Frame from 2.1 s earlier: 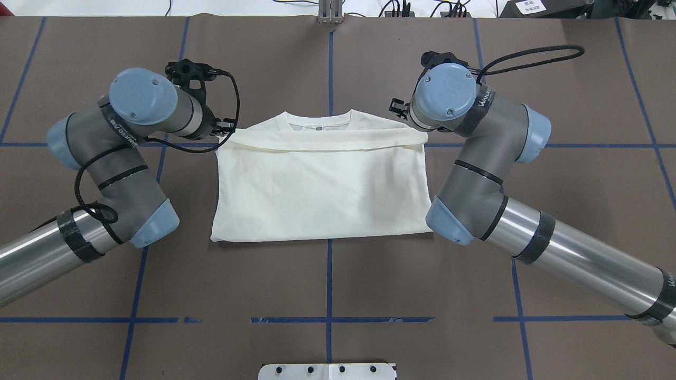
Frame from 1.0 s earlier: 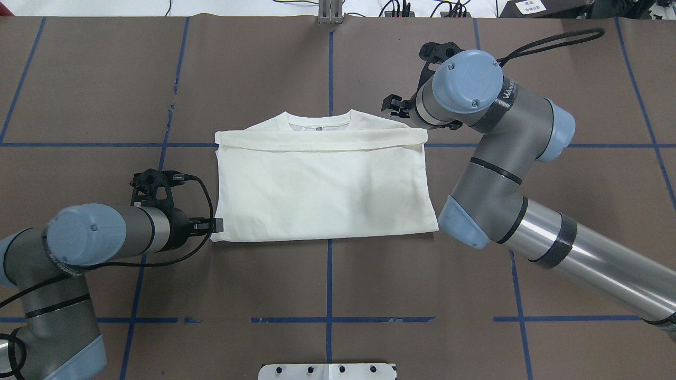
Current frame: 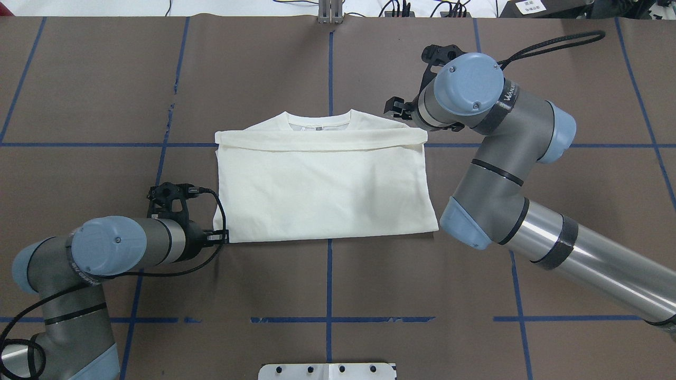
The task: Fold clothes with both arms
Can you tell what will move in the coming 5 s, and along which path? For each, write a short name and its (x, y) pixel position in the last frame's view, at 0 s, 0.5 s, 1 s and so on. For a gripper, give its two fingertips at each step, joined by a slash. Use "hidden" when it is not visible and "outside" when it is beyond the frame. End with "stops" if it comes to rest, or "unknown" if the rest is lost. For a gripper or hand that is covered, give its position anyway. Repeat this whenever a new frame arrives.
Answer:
cream T-shirt: (323, 179) (321, 178) (318, 176) (293, 168) (268, 146) (263, 140) stops
robot's left gripper: (213, 237)/(227, 236) (220, 237)/(220, 237) (211, 222)/(211, 222) (171, 149)/(171, 150) (182, 74)/(182, 74) (180, 60)/(192, 63) (164, 64)/(198, 72) stops
robot's right gripper: (396, 116)/(435, 125) (396, 117)/(435, 126) (396, 117)/(435, 126) (395, 117)/(434, 125) (390, 115)/(429, 124) (373, 113)/(412, 124) (328, 105)/(362, 117) (321, 124)/(341, 131) (324, 134)/(340, 139) (326, 139)/(340, 143) (331, 143)/(336, 144)

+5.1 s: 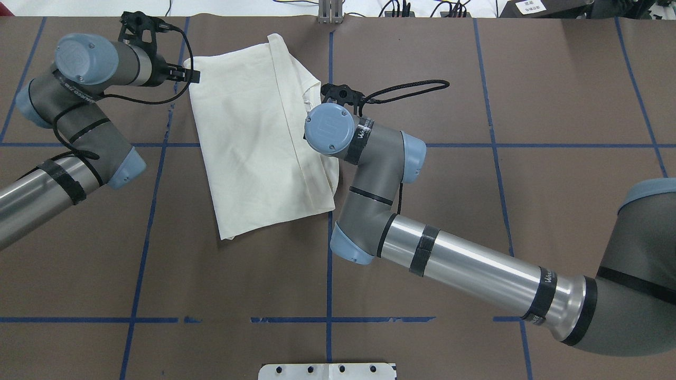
cream T-shirt: (262, 138) (275, 143) (311, 160) (322, 166) stops
robot's left gripper: (162, 69)/(196, 76) (163, 70)/(198, 78) (166, 70)/(200, 78) (170, 75)/(204, 83) (160, 95)/(192, 103) (144, 109)/(177, 118) stops
robot's right gripper: (331, 143)/(334, 144) (348, 150)/(349, 150) (383, 183)/(384, 183) (392, 193)/(394, 194) (367, 202)/(395, 204) (347, 237)/(386, 229) (348, 254)/(371, 241) (355, 260)/(372, 248) (354, 263)/(370, 252) (359, 257)/(360, 256) (367, 252)/(368, 251)

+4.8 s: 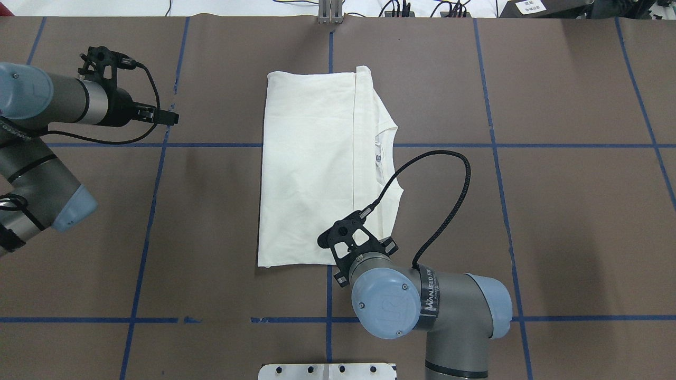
cream T-shirt: (325, 168) (329, 171) (335, 178) stops
robot's left gripper: (144, 110)/(177, 119) (144, 110)/(177, 118) (144, 110)/(177, 119) (144, 111)/(177, 119) (145, 111)/(177, 120) (145, 112)/(177, 120) (145, 112)/(177, 120) (145, 112)/(178, 121) (146, 112)/(178, 121) (154, 111)/(187, 117) (199, 148)/(233, 143)
robot's right gripper: (361, 253)/(361, 253) (397, 255)/(397, 255) (407, 267)/(408, 266) (393, 259)/(417, 256) (392, 248)/(431, 236) (389, 254)/(426, 239) (397, 250)/(434, 235) (417, 239)/(453, 223) (418, 218)/(456, 205) (385, 190)/(424, 182) (389, 187)/(425, 194)

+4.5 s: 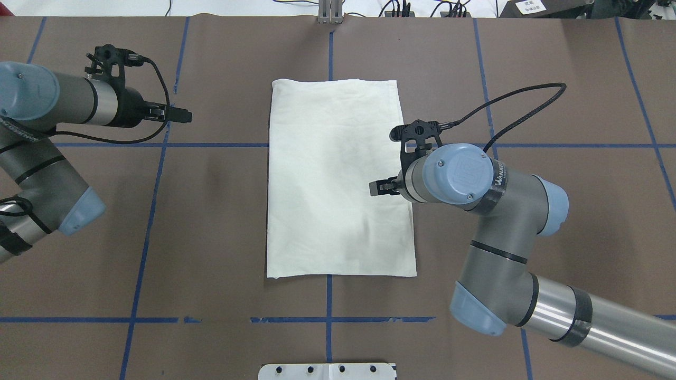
robot's left gripper: (157, 113)/(190, 118) (204, 154)/(238, 148) (247, 222)/(275, 205) (266, 259)/(288, 243) (264, 268)/(285, 252) (265, 270)/(286, 255) (268, 275)/(289, 260) (272, 274)/(290, 262) (276, 271)/(289, 262) (275, 271)/(287, 263) (281, 267)/(281, 266)
robot's right gripper: (383, 189)/(422, 183) (391, 186)/(427, 195) (395, 180)/(427, 199) (395, 179)/(426, 199) (394, 180)/(425, 200) (393, 181)/(425, 201) (393, 182)/(424, 202) (392, 183)/(424, 203) (392, 183)/(423, 203) (391, 184)/(423, 204) (384, 192)/(413, 213)

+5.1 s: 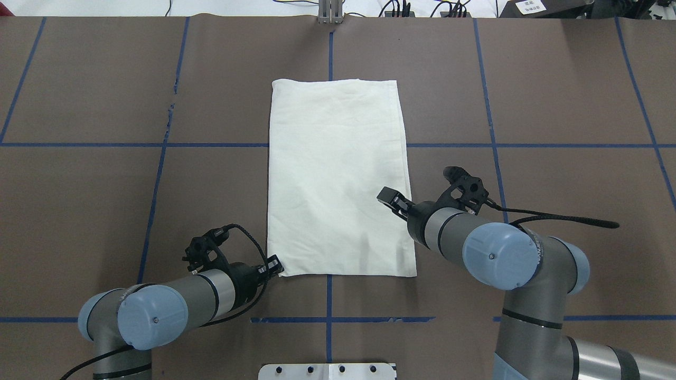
cream T-shirt: (339, 178) (339, 178) (339, 178) (339, 178) (339, 178) (339, 178) (339, 178) (338, 184) (336, 205) (334, 237) (334, 227)
robot's left gripper: (281, 267)/(282, 266) (281, 266)/(282, 266) (281, 266)/(282, 266) (282, 266)/(282, 266) (282, 266)/(283, 266) (283, 266)/(283, 266) (283, 266)/(284, 266) (284, 265)/(284, 264) (269, 274)/(270, 273) (255, 286)/(256, 286) (269, 237)/(270, 236)
robot's right gripper: (382, 196)/(410, 218) (382, 237)/(406, 257) (375, 254)/(398, 274) (374, 248)/(397, 268) (372, 246)/(395, 265) (368, 239)/(389, 257) (373, 239)/(377, 243) (374, 236)/(375, 237) (378, 259)/(379, 260) (385, 274)/(386, 275) (375, 230)/(376, 230)

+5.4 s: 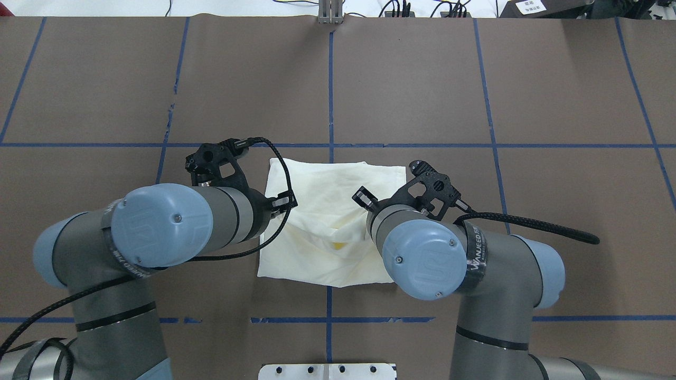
cream T-shirt: (334, 223) (334, 221) (334, 218) (335, 215) (335, 212) (335, 210) (335, 209) stops
robot's left gripper: (277, 209)/(278, 209) (275, 187)/(276, 187) (277, 179)/(278, 179) (283, 174)/(284, 174) (280, 164)/(281, 163) (279, 162)/(284, 161) (255, 155)/(286, 152) (238, 150)/(278, 149) stops
robot's right gripper: (376, 208)/(377, 209) (380, 198)/(381, 199) (377, 194)/(378, 195) (367, 182)/(368, 183) (371, 177)/(372, 177) (371, 168)/(380, 174) (346, 166)/(383, 178) (332, 203)/(372, 205) (342, 198)/(381, 196) (372, 152)/(410, 151) (385, 118)/(422, 118)

